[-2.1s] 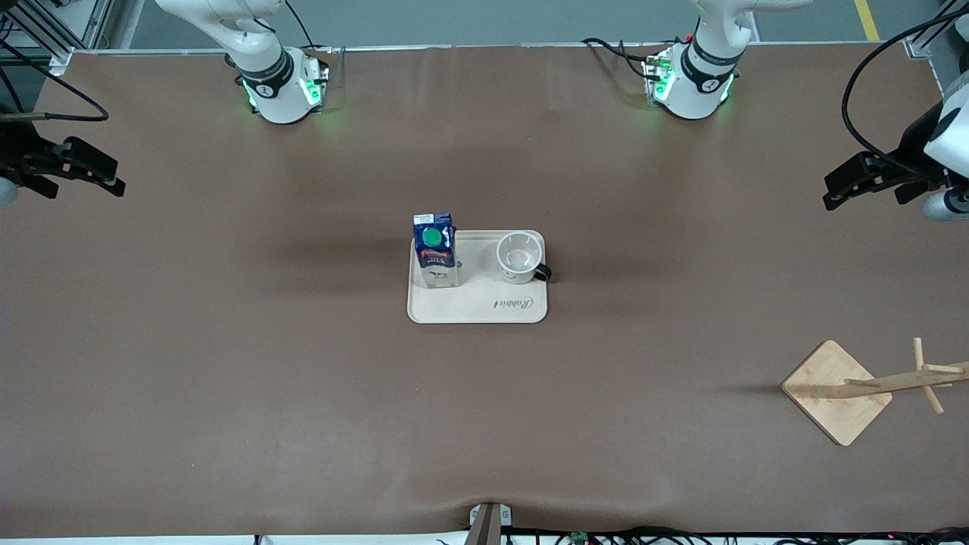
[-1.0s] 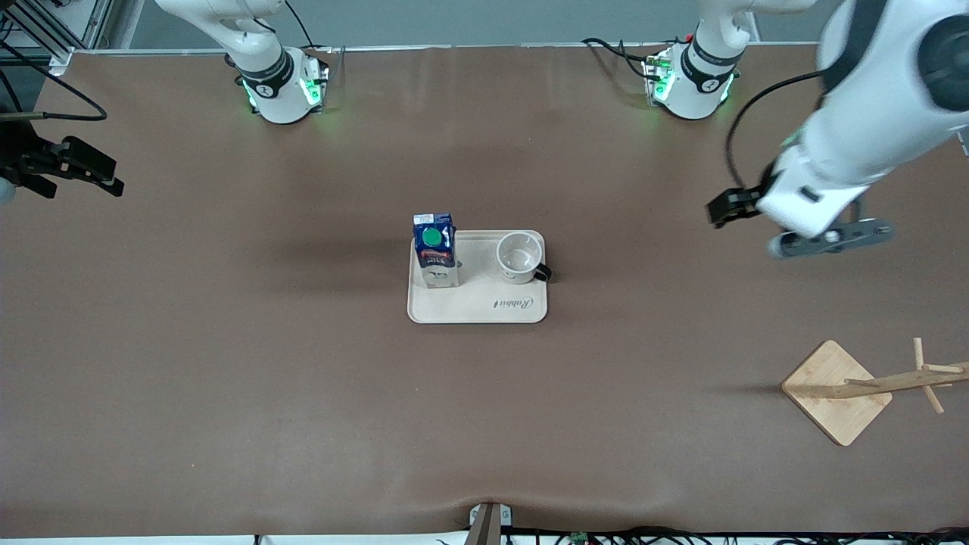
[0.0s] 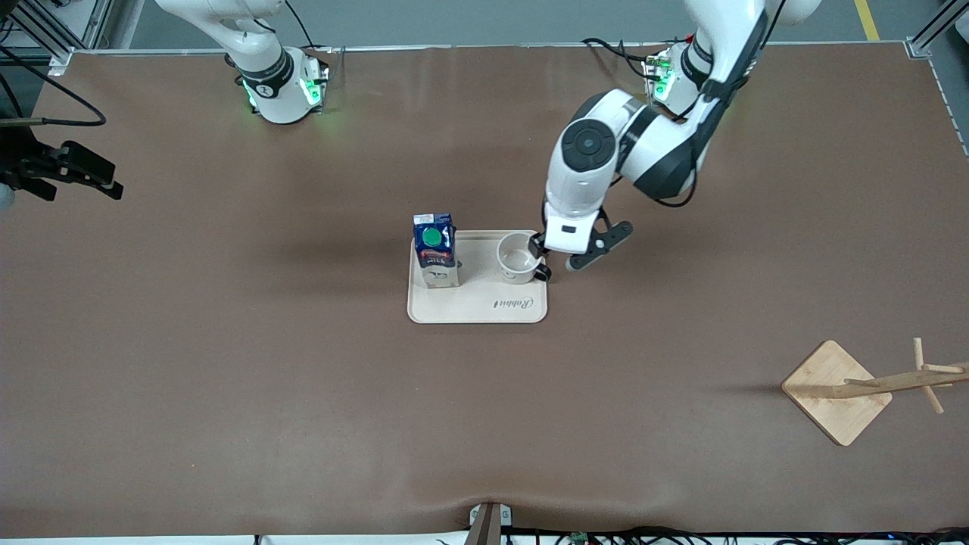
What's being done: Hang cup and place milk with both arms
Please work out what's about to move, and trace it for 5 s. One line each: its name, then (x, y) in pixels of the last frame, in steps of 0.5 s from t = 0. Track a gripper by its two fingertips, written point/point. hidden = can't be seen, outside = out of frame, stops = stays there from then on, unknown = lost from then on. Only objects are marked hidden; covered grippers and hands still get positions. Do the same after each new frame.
blue and white milk carton: (434, 250) (434, 250) (434, 250) (434, 250) (434, 250) (434, 250) (434, 250) (434, 250) (434, 250) (433, 250) (413, 246)
white smiley cup with black handle: (521, 257) (521, 257) (527, 263) (538, 272) (620, 276) (716, 277) (792, 287) (833, 310) (874, 333) (905, 340) (907, 342)
robot's left gripper: (544, 251)/(575, 229) (518, 251)/(541, 232) (527, 245)/(531, 241) (543, 254)/(545, 252) (631, 264)/(634, 262) (752, 270)/(756, 269) (836, 275)/(840, 275) (906, 289)/(911, 289) (908, 329)/(913, 330) (941, 336)/(945, 336) (936, 338)/(940, 338)
robot's right gripper: (57, 195)/(119, 194) (68, 207)/(128, 205) (66, 206)/(126, 205) (96, 225)/(151, 224) (152, 233)/(202, 233) (300, 237)/(349, 236) (377, 238)/(424, 234) (400, 243)/(445, 238) (416, 245)/(460, 241) (418, 245)/(450, 243) (394, 242)/(426, 243)

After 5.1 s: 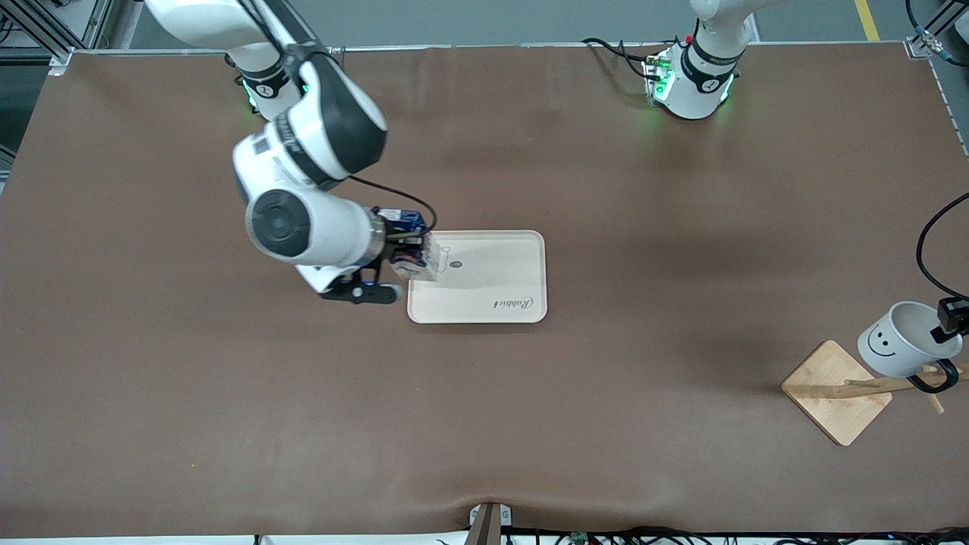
blue and white milk carton: (410, 245) (316, 243) (235, 246) (188, 249) (192, 252) (195, 250) stops
white smiley cup with black handle: (907, 342) (903, 358) (906, 375) (908, 385) (908, 385) (908, 385) (908, 380) stops
robot's left gripper: (936, 338)/(940, 338) (920, 340)/(934, 341) (900, 342)/(952, 344) (881, 326)/(933, 324) (869, 299)/(919, 293) (849, 272)/(901, 263) (854, 253)/(913, 246) (870, 226)/(931, 217) (859, 192)/(924, 185) (837, 173)/(902, 168) (836, 173)/(902, 168)
robot's right gripper: (385, 242)/(417, 244) (283, 240)/(316, 243) (183, 245)/(215, 246) (153, 256)/(183, 255) (160, 253)/(187, 251) (154, 250)/(187, 249) (143, 249)/(182, 246) (107, 256)/(153, 250) (48, 248)/(110, 231) (73, 178)/(138, 161) (47, 171)/(114, 159)

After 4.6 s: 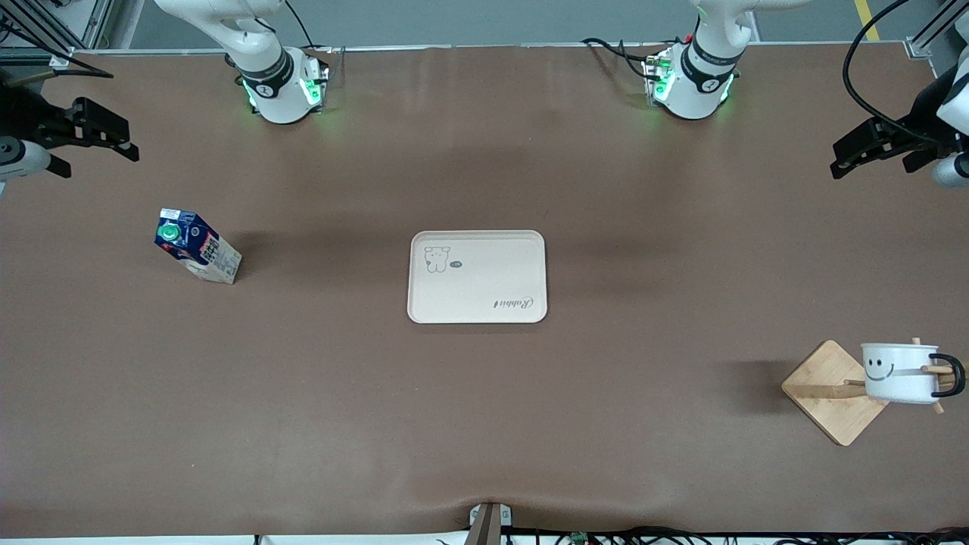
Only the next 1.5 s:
robot's right gripper: (74, 172)/(137, 156) (45, 171)/(112, 159) (46, 166)/(111, 164) (35, 164)/(100, 164)

